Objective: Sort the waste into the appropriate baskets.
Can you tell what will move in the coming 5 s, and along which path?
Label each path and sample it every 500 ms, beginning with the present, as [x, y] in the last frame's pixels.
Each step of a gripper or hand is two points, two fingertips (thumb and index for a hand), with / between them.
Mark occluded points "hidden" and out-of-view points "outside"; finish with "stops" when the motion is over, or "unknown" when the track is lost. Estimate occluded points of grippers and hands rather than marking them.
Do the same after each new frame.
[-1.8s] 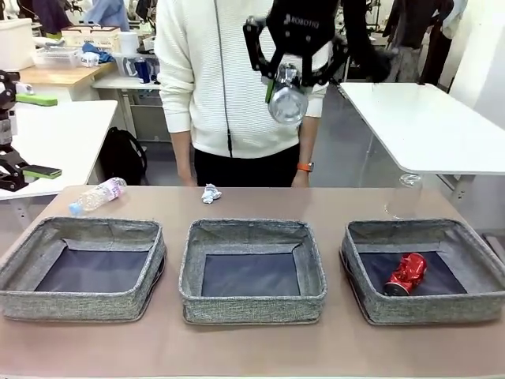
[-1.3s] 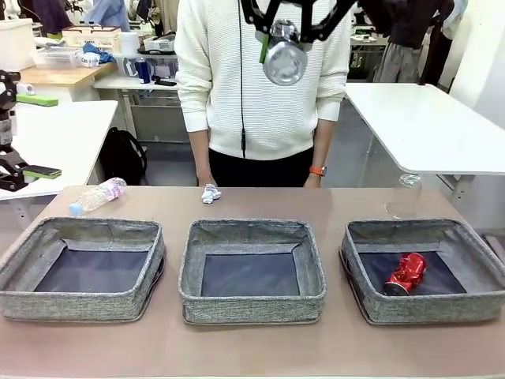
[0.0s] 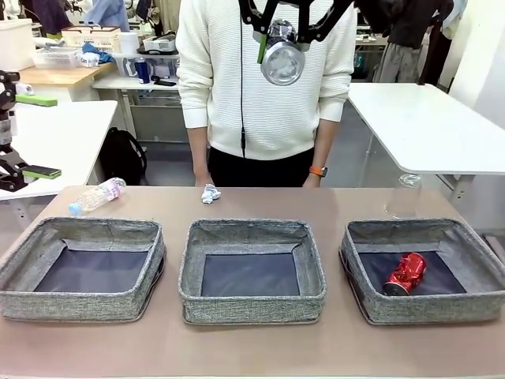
black Pepsi can: [282, 54] [282, 54] [282, 54] [282, 54] [282, 54] [321, 82] [391, 144] [441, 200] [437, 219] [416, 242] [385, 259]
hand on the right: [302, 194]/[306, 204] [307, 176]/[307, 186] [317, 165]/[321, 177] [333, 165]/[354, 179] [349, 164]/[387, 182] [351, 165]/[392, 185] [351, 167]/[391, 187] [351, 168]/[391, 188] [349, 168]/[390, 189] [348, 168]/[388, 189] [346, 167]/[385, 188]
robot's right gripper: [289, 66]/[264, 60] [289, 66]/[264, 60] [289, 66]/[264, 60] [289, 66]/[264, 60] [289, 66]/[264, 60] [312, 83]/[288, 78] [409, 157]/[385, 150] [446, 220]/[425, 211] [439, 234]/[420, 225] [451, 235]/[412, 216] [454, 233]/[409, 211]

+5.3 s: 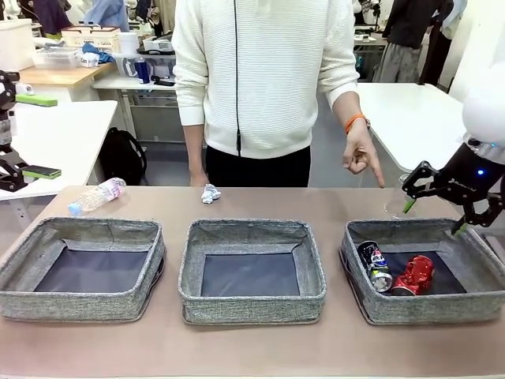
hand on the left: [207, 190]/[202, 200] [197, 192]/[191, 202] [188, 193]/[183, 203] [188, 193]/[183, 204] [201, 192]/[196, 202] [210, 191]/[204, 201] [215, 169]/[213, 181] [219, 151]/[218, 168] [223, 145]/[214, 170] stops
hand on the right: [346, 167]/[383, 187] [314, 180]/[333, 194] [288, 191]/[292, 201] [286, 192]/[290, 201] [293, 193]/[297, 202] [300, 194]/[304, 204] stops
robot's left gripper: [54, 107]/[57, 172] [54, 107]/[57, 172] [54, 107]/[57, 172] [53, 107]/[57, 172] [54, 107]/[58, 172] [54, 107]/[58, 172] [54, 107]/[58, 172] [54, 107]/[58, 172] [54, 107]/[58, 172] [123, 130]/[106, 178] [197, 171]/[161, 189]
robot's right gripper: [452, 233]/[408, 210] [417, 198]/[382, 160] [409, 173]/[390, 116] [430, 198]/[411, 143] [423, 196]/[403, 142] stops

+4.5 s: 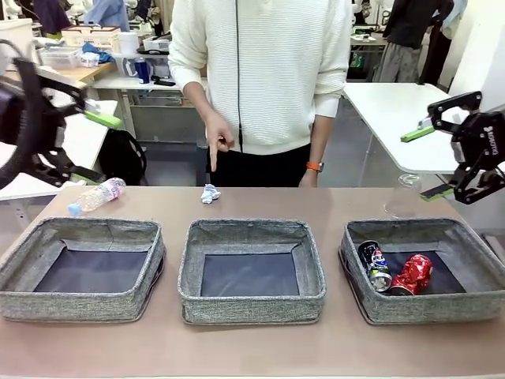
robot's left gripper: [123, 130]/[106, 178] [197, 171]/[161, 189] [200, 170]/[164, 188] [212, 165]/[176, 173] [223, 174]/[191, 177] [220, 179]/[191, 184] [225, 183]/[198, 190] [224, 186]/[197, 192] [219, 190]/[203, 193] [215, 191]/[204, 193] [209, 193]/[208, 193]

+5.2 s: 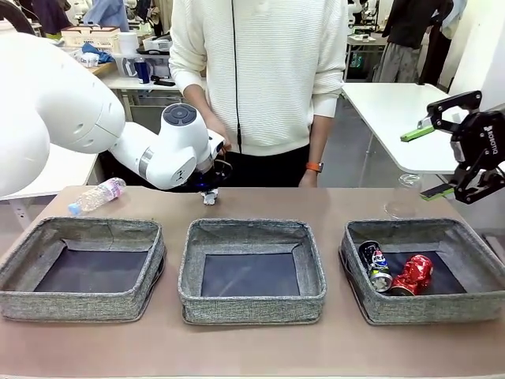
crumpled white paper: [210, 195] [200, 197] [179, 192] [167, 175] [167, 169] [191, 118] [244, 71] [262, 65] [265, 66] stops
hand on the left: [220, 149]/[211, 173] [218, 149]/[210, 171] [208, 166]/[200, 180] [196, 186]/[191, 196] [189, 190]/[184, 200] [190, 191]/[185, 201] [210, 190]/[205, 201] [218, 189]/[213, 199] [219, 189]/[214, 199] [219, 189]/[213, 199] [215, 167]/[224, 179]
hand on the right: [298, 192]/[303, 201] [297, 191]/[301, 201] [289, 191]/[294, 200] [280, 189]/[285, 199] [278, 190]/[283, 199] [282, 191]/[287, 200] [297, 192]/[302, 201] [303, 193]/[307, 203] stops
robot's left gripper: [208, 193]/[208, 193] [201, 192]/[201, 192] [180, 189]/[180, 189] [164, 171]/[164, 171] [164, 163]/[164, 163] [186, 121]/[185, 121] [244, 60]/[244, 60] [265, 62]/[264, 62] stops

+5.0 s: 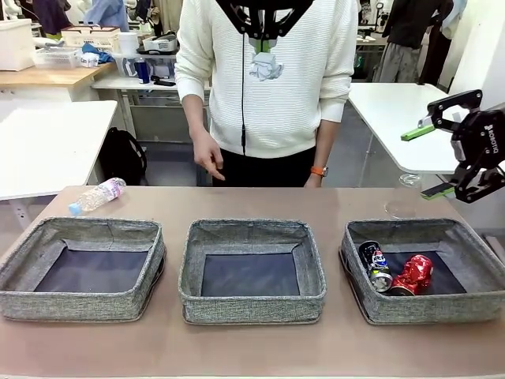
crumpled white paper: [266, 66] [266, 66] [266, 66] [231, 72] [172, 81] [85, 129] [51, 186] [54, 229] [54, 252] [53, 275] [54, 279]
hand on the left: [215, 167]/[224, 179] [172, 158]/[154, 175] [154, 155]/[125, 174] [153, 157]/[125, 176] [154, 157]/[126, 177] [154, 158]/[127, 179] [154, 159]/[128, 180] [155, 160]/[129, 181] [156, 161]/[131, 183] [157, 162]/[132, 184] [166, 171]/[147, 189]
hand on the right: [304, 193]/[308, 203] [303, 193]/[307, 203] [303, 194]/[307, 203] [303, 194]/[307, 204] [303, 194]/[307, 204] [302, 194]/[306, 204] [301, 194]/[305, 203] [300, 193]/[304, 203] [300, 193]/[304, 202] [299, 192]/[304, 201] [293, 192]/[297, 202]
robot's left gripper: [266, 63]/[265, 63] [266, 63]/[265, 63] [266, 63]/[265, 63] [265, 62]/[264, 62] [195, 63]/[195, 63] [71, 131]/[71, 131] [42, 190]/[41, 190] [67, 221]/[67, 221] [91, 215]/[63, 209] [91, 213]/[64, 208] [120, 181]/[85, 197]

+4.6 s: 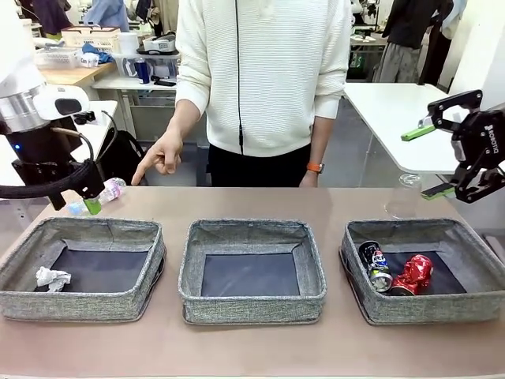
hand on the left: [157, 163]/[133, 184] [168, 173]/[150, 190] [179, 184]/[168, 197] [189, 192]/[183, 202] [195, 191]/[190, 201] [211, 190]/[205, 201] [175, 160]/[162, 171] [153, 150]/[128, 166] [150, 153]/[125, 170] stops
hand on the right: [299, 192]/[304, 201] [291, 192]/[296, 202] [283, 192]/[287, 202] [277, 193]/[282, 202] [284, 192]/[288, 201] [292, 193]/[297, 202] stops
robot's left gripper: [94, 212]/[63, 207] [123, 164]/[91, 189] [76, 112]/[70, 161] [60, 127]/[55, 178] [66, 124]/[60, 174] [66, 123]/[59, 174] [66, 123]/[59, 174] [66, 123]/[59, 174] [70, 134]/[59, 178] [75, 158]/[55, 163] [74, 153]/[53, 138]

